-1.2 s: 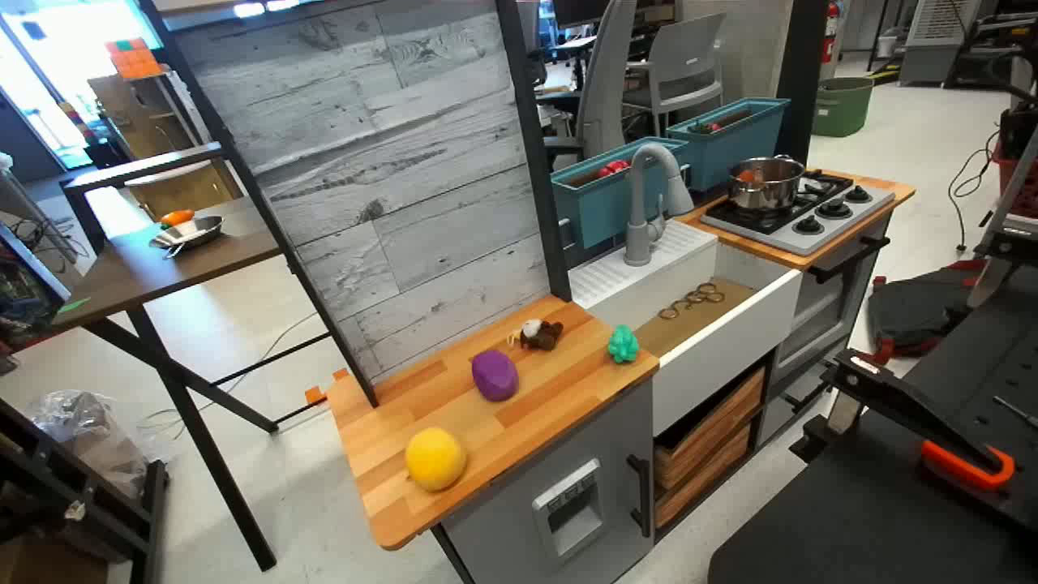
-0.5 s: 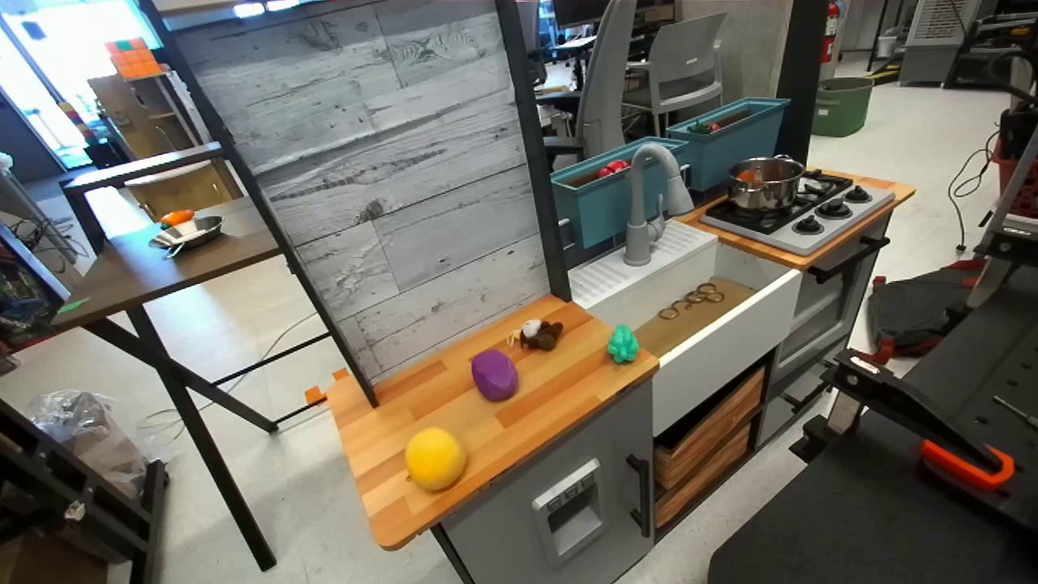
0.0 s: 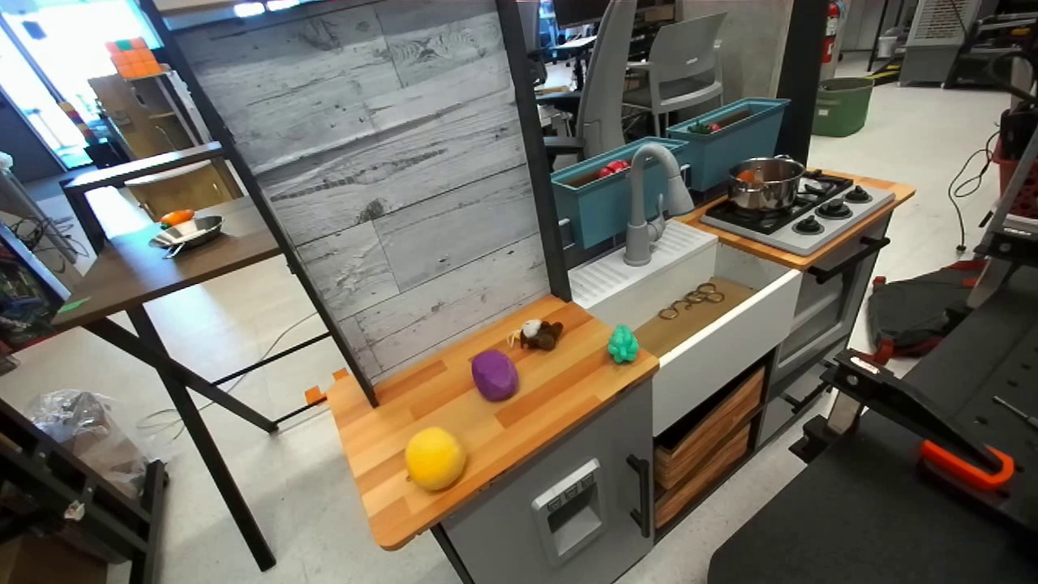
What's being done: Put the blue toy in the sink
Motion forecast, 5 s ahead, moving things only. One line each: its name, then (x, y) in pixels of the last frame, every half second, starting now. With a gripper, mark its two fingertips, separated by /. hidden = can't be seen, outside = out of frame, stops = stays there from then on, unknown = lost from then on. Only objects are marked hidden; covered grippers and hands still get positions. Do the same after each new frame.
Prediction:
teal toy: (623, 344) (623, 344) (623, 344) (623, 344) (623, 344) (623, 344) (634, 342) (646, 340) (659, 337) (684, 311) (675, 316)
gripper: outside (766, 136)/(666, 165) (754, 234)/(667, 254) (724, 282)/(647, 292) (698, 305)/(632, 309) (672, 323)/(612, 323) (657, 345)/(604, 343) (650, 344)/(629, 343) (684, 340)/(664, 340) (712, 315)/(693, 314) (699, 318)/(681, 317)

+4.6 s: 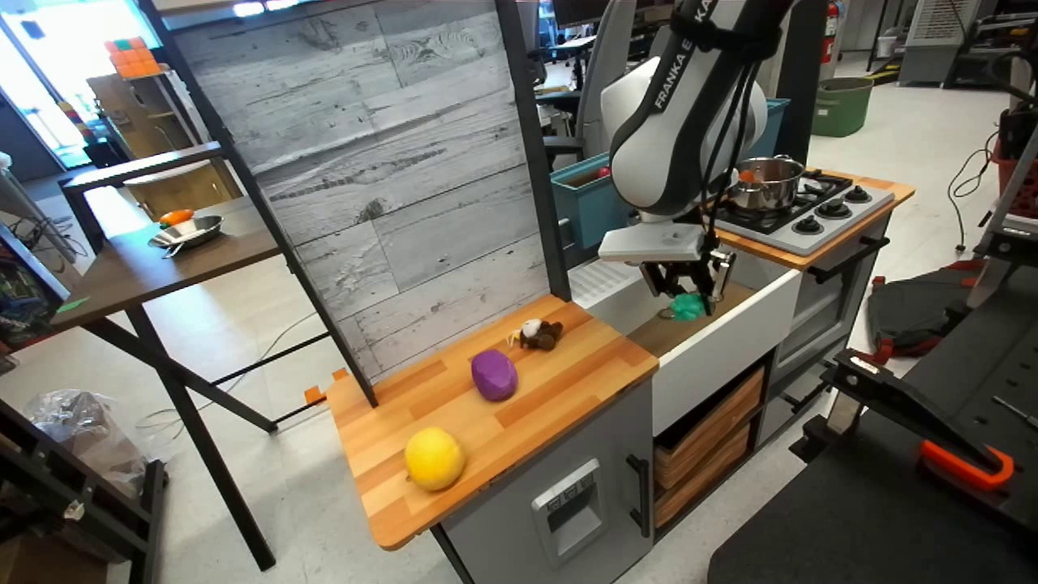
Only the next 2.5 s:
teal toy: (688, 305) (672, 319) (660, 337) (650, 346) (637, 346) (629, 344)
gripper: (712, 312)/(694, 311) (694, 321)/(677, 320) (685, 345)/(669, 343) (679, 347)/(650, 344) (676, 331)/(625, 331) (640, 282)/(580, 285)

